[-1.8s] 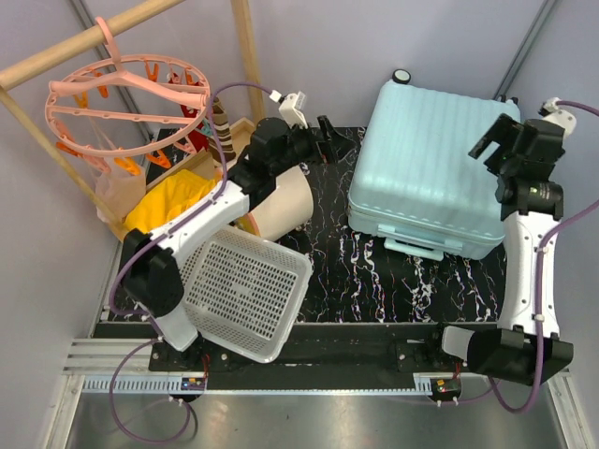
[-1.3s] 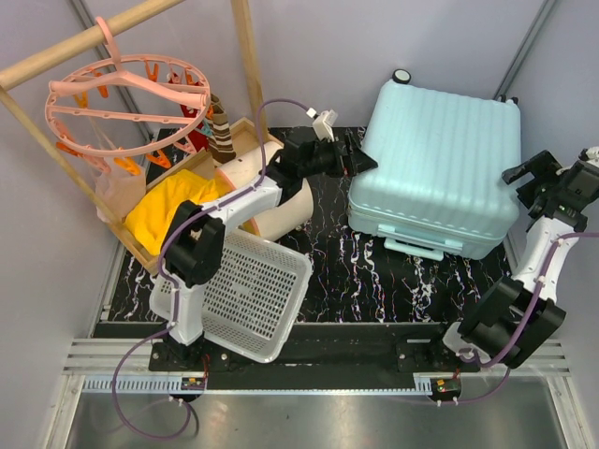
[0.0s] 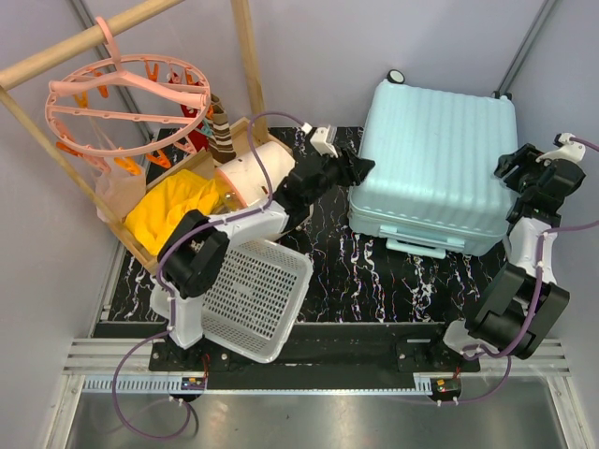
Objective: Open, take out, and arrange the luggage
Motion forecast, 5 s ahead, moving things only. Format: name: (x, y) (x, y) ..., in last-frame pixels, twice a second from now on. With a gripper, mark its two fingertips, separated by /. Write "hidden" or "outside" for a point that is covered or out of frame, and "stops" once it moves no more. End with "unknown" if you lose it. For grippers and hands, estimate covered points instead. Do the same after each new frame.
light blue suitcase: (433, 168) (441, 172) (462, 180) (466, 185) (466, 185) (466, 185) (466, 185) (466, 185) (465, 185) (461, 183) (456, 182)
robot's left gripper: (365, 165)/(378, 167) (367, 172)/(380, 174) (436, 254)/(446, 264) (408, 278)/(420, 298) (386, 262)/(399, 283) (395, 262)/(407, 280) (402, 258)/(415, 271) (409, 266)/(409, 266) (399, 262)/(399, 262) (379, 240)/(379, 240) (367, 220)/(367, 220)
robot's right gripper: (496, 160)/(515, 169) (493, 159)/(515, 167) (437, 166)/(460, 172) (432, 171)/(455, 178) (432, 180)/(455, 189) (432, 180)/(455, 189) (433, 179)/(456, 188) (433, 180)/(456, 189) (432, 180)/(456, 189) (432, 180)/(455, 190) (414, 182)/(437, 188)

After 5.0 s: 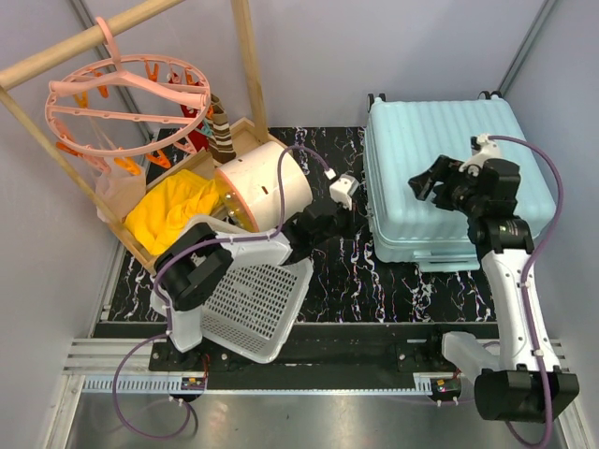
light blue suitcase: (456, 181) (454, 181) (453, 180) (451, 178) (451, 177) (451, 177) (451, 177) (451, 177) (451, 177) (445, 175) (419, 171)
robot's left gripper: (366, 218)/(366, 218) (362, 195)/(362, 195) (357, 166)/(357, 166) (364, 147)/(364, 147) (349, 124)/(367, 125) (312, 107)/(333, 103) (341, 128)/(362, 123) (358, 139)/(377, 132) (364, 152)/(382, 143) (361, 159)/(379, 150) (342, 158)/(360, 150)
robot's right gripper: (410, 181)/(433, 187) (390, 160)/(419, 162) (386, 164)/(416, 164) (391, 163)/(422, 163) (384, 141)/(415, 142) (440, 114)/(473, 127) (490, 135)/(522, 150) (502, 138)/(534, 153) (497, 138)/(527, 150) (483, 140)/(511, 148) (458, 132)/(485, 138)

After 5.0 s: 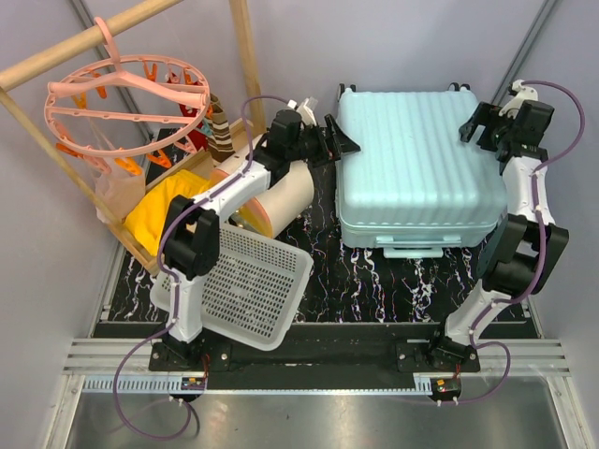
robot's left gripper: (342, 157)/(360, 149) (331, 159)/(352, 160) (332, 168)/(352, 171) (336, 173)/(357, 175) (336, 174)/(358, 177) (349, 184)/(370, 191) (326, 155)/(351, 163) (281, 134)/(308, 134) (273, 143)/(299, 142) (260, 144)/(286, 142) (262, 148)/(287, 146)
robot's right gripper: (458, 133)/(485, 138) (452, 134)/(481, 146) (439, 190)/(467, 210) (436, 220)/(463, 245) (432, 228)/(458, 252) (447, 221)/(471, 244) (452, 211)/(477, 232) (411, 145)/(442, 153) (330, 154)/(362, 147) (337, 161)/(363, 150) (350, 162)/(361, 159)

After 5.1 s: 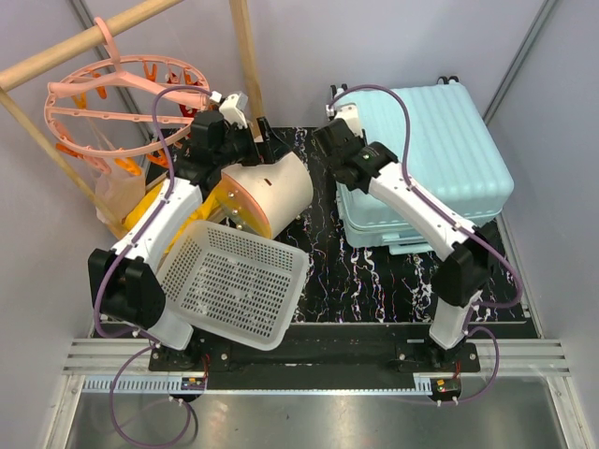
light blue suitcase: (419, 166) (422, 168) (423, 168) (424, 169) (428, 170) stops
robot's left gripper: (264, 149)/(289, 148) (270, 150)/(293, 150) (272, 150)/(294, 150) (272, 150)/(294, 150) (271, 150)/(294, 151) (283, 151)/(306, 156) (340, 157)/(360, 170) (329, 162)/(344, 173) (337, 165)/(346, 172) (337, 163)/(350, 170) (296, 102)/(325, 115)
robot's right gripper: (354, 166)/(365, 164) (366, 182)/(377, 181) (365, 188)/(388, 185) (358, 180)/(382, 170) (372, 185)/(388, 182) (378, 189)/(391, 188) (375, 194)/(396, 191) (371, 193)/(392, 191) (369, 190)/(390, 188) (362, 187)/(389, 180) (339, 194)/(363, 186)

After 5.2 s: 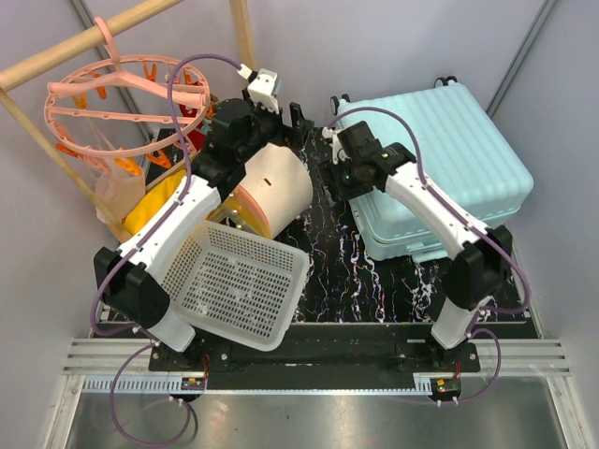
light blue suitcase: (431, 171) (442, 173) (448, 175) stops
robot's left gripper: (284, 111)/(314, 122) (286, 129)/(314, 138) (313, 141)/(338, 154) (357, 174)/(377, 188) (347, 193)/(361, 203) (348, 180)/(360, 188) (354, 183)/(364, 189) (355, 186)/(364, 191) (362, 188)/(363, 188) (357, 182)/(357, 182) (337, 155)/(337, 155)
robot's right gripper: (326, 203)/(348, 195) (352, 212)/(376, 209) (362, 211)/(388, 208) (374, 182)/(400, 179) (370, 178)/(396, 176) (370, 178)/(397, 176) (371, 178)/(396, 176) (371, 179)/(397, 177) stops

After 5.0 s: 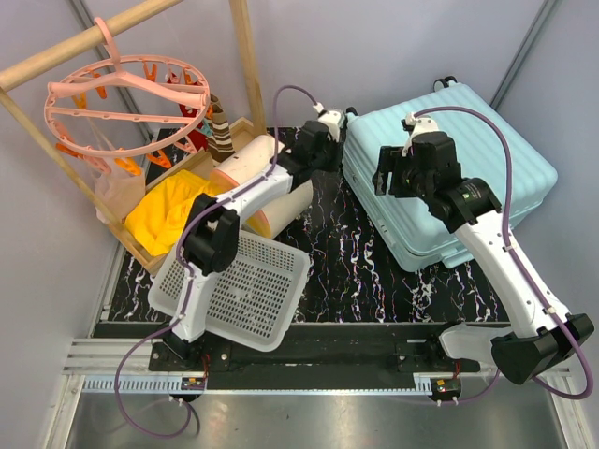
robot's left gripper: (340, 159)/(340, 159) (331, 144)/(332, 144) (344, 166)/(357, 172) (347, 174)/(356, 179) (348, 172)/(356, 176) (353, 174)/(354, 174) (351, 168)/(351, 168) (319, 130)/(338, 136) (285, 125)/(311, 131) (265, 163)/(292, 169) (258, 171)/(285, 179)
robot's right gripper: (374, 179)/(400, 179) (376, 176)/(402, 175) (373, 178)/(399, 177) (372, 179)/(398, 178) (371, 180)/(398, 178) (371, 180)/(398, 178) (374, 179)/(401, 178) (376, 172)/(406, 166) (332, 120)/(362, 111) (329, 120)/(356, 109) (339, 118)/(348, 113)

